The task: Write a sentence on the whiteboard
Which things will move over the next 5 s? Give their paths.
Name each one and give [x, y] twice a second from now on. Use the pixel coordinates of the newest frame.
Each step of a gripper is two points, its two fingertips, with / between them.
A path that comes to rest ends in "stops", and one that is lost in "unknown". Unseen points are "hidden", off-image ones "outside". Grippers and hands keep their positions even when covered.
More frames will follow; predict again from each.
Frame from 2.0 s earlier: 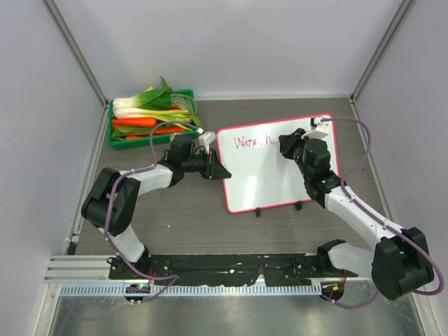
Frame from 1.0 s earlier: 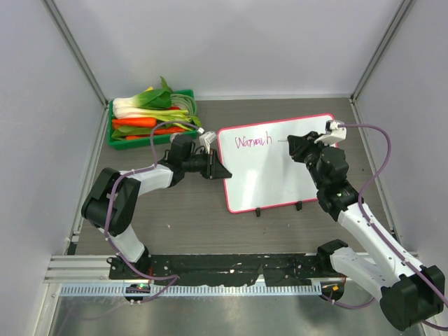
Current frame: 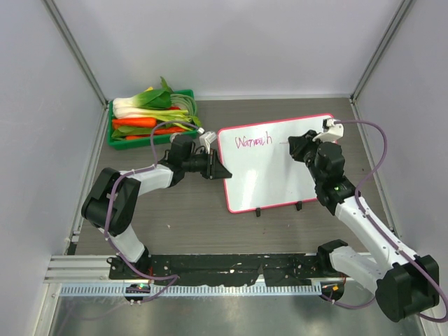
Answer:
marker pen: [293, 142] [292, 133] [296, 132] [297, 132] [297, 136] [298, 139] [298, 129] [296, 129] [298, 127] [300, 130] [301, 133]
robot's right gripper: [291, 138]/[294, 138] [291, 128]/[294, 129] [295, 127]/[298, 128] [296, 127]/[300, 128] [296, 132]/[300, 133] [296, 135]/[300, 136] [298, 124]/[301, 125] [296, 124]/[299, 126] [298, 123]/[301, 124] [299, 127]/[303, 128] [300, 128]/[304, 130]

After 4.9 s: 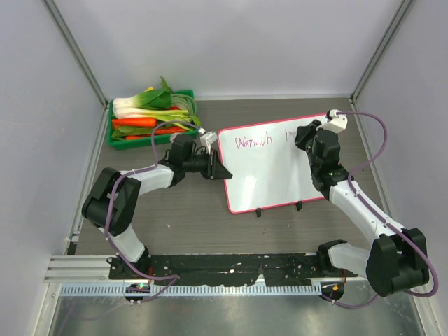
marker pen: [301, 132] [301, 137] [300, 137] [301, 135] [304, 132] [306, 132] [307, 138] [307, 137] [304, 138] [269, 149] [251, 154]
robot's right gripper: [300, 128]/[304, 129] [300, 133]/[303, 134] [300, 134]/[303, 136] [301, 131]/[304, 132] [303, 128]/[306, 129] [305, 129]/[308, 130] [306, 135]/[309, 136] [311, 131]/[314, 132] [302, 134]/[305, 135] [265, 146]/[268, 146] [247, 151]/[250, 151]

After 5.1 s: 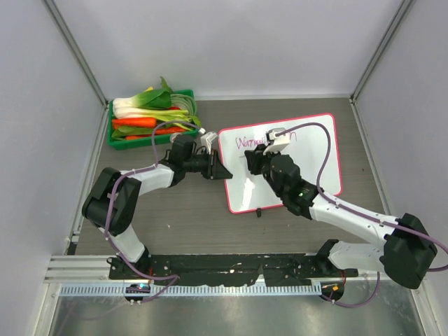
marker pen: [249, 155] [250, 155] [250, 155] [250, 157] [249, 159] [251, 164] [250, 167] [247, 162] [249, 160] [255, 157] [254, 157]
robot's right gripper: [247, 151]/[250, 151] [248, 151]/[252, 151] [248, 152]/[251, 152] [247, 153]/[250, 153] [247, 156]/[250, 155] [249, 161]/[252, 161] [247, 165]/[250, 165] [243, 160]/[246, 159] [247, 157]/[250, 156] [252, 153]/[256, 153] [252, 154]/[255, 154]

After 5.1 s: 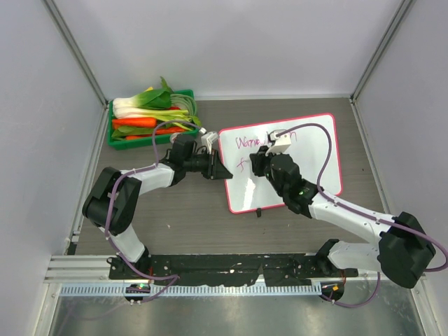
robot's right gripper: [252, 155]/[255, 154] [253, 155]/[256, 154] [254, 158]/[258, 158] [255, 160]/[258, 160] [253, 155]/[257, 155] [255, 153]/[258, 153] [257, 153]/[261, 153] [256, 154]/[259, 154] [256, 158]/[259, 158] [257, 157]/[260, 157] [261, 154]/[265, 154]

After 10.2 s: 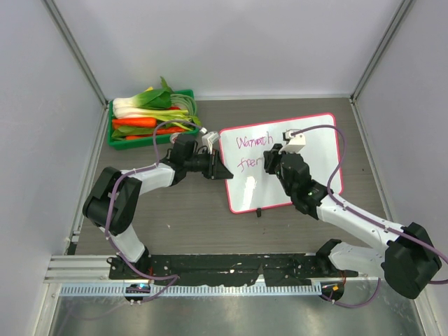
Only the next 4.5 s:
marker pen: [267, 155] [269, 158] [271, 162] [274, 158] [274, 158] [274, 158] [268, 158] [264, 157] [270, 155] [278, 155]
robot's right gripper: [267, 152]/[270, 152] [268, 155]/[272, 156] [270, 158]/[273, 158] [273, 154]/[276, 154] [273, 154]/[276, 154] [273, 154]/[276, 154] [266, 154]/[269, 154] [259, 154]/[262, 154] [270, 151]/[273, 151] [277, 151]/[280, 151]

